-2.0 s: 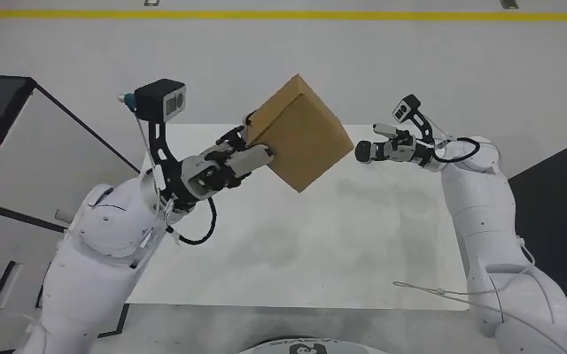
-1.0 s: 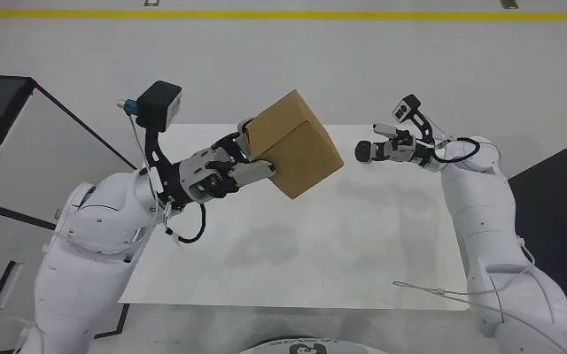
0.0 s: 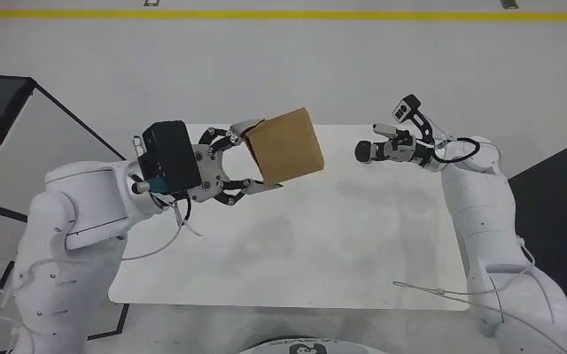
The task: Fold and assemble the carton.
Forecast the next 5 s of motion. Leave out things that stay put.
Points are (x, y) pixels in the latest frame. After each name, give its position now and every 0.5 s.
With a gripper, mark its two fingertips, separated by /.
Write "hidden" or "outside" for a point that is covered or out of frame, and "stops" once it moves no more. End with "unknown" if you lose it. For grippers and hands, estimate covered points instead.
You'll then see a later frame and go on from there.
brown cardboard carton: (283, 146) (279, 141) (276, 136) (272, 132) (269, 130) (267, 128) (268, 143) (254, 183) (236, 181) (215, 176) (250, 173)
robot's left gripper: (265, 123)/(282, 181) (265, 126)/(276, 178) (260, 131)/(270, 165) (256, 123)/(271, 153) (262, 137)/(262, 141) (246, 133)/(268, 159) (243, 136)/(270, 175) (220, 169)/(255, 215) (200, 167)/(242, 220) (183, 160)/(224, 222) (217, 158)/(253, 212)

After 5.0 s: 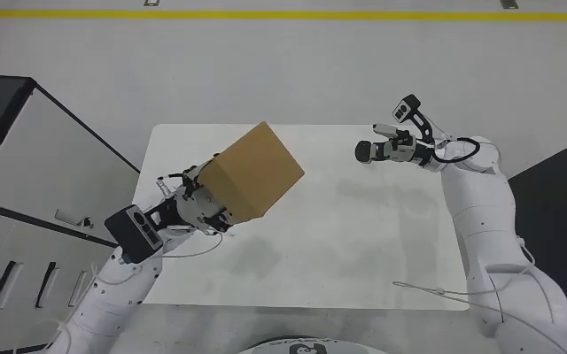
brown cardboard carton: (250, 173) (239, 176) (251, 152) (262, 128) (269, 111) (271, 103) (275, 96) (271, 103) (269, 109) (265, 100) (258, 100)
robot's left gripper: (217, 158)/(253, 212) (206, 160)/(241, 219) (207, 155)/(241, 215) (238, 118)/(266, 168) (236, 97)/(255, 131) (248, 99)/(260, 131) (254, 88)/(264, 115) (250, 97)/(256, 109) (253, 113)/(244, 96) (257, 113)/(242, 85) (256, 151)/(234, 92)

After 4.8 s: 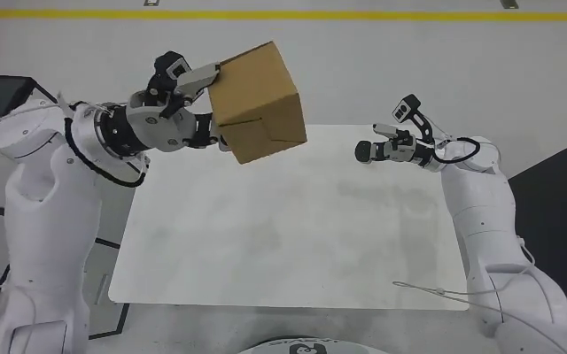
brown cardboard carton: (258, 103) (257, 97) (257, 91) (256, 85) (247, 75) (238, 65) (242, 68) (266, 91) (275, 109) (272, 126) (268, 147)
robot's left gripper: (253, 128)/(224, 75) (258, 151)/(236, 92) (253, 135)/(220, 60) (259, 124)/(223, 48) (269, 137)/(249, 86) (255, 132)/(227, 66) (243, 109)/(213, 43) (263, 122)/(235, 59) (262, 134)/(247, 88) (256, 139)/(255, 122) (254, 146)/(255, 141)

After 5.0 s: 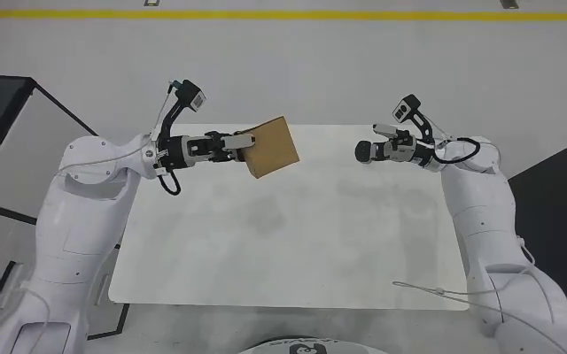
brown cardboard carton: (268, 147) (270, 175) (278, 195) (281, 211) (286, 214) (298, 209) (304, 210) (308, 212) (304, 214) (299, 209) (299, 207)
robot's left gripper: (254, 146)/(255, 141) (258, 165)/(265, 182) (265, 174)/(270, 193) (273, 200)/(276, 225) (277, 200)/(281, 225) (290, 195)/(293, 222) (298, 197)/(301, 225) (302, 196)/(303, 225) (298, 199)/(299, 226) (293, 196)/(294, 223) (293, 193)/(295, 220)

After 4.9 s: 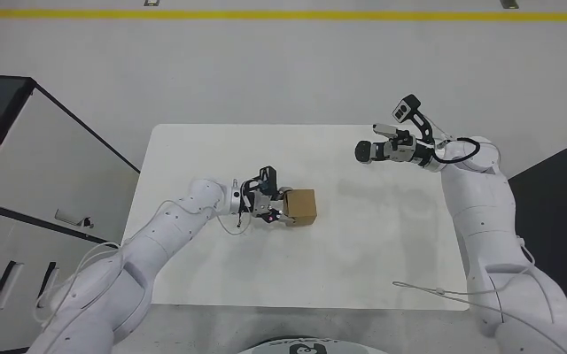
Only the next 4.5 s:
robot's left gripper: (293, 194)/(295, 220) (293, 194)/(295, 220) (285, 185)/(289, 227) (279, 180)/(281, 225) (264, 170)/(264, 222) (239, 167)/(239, 226) (221, 163)/(224, 226) stops

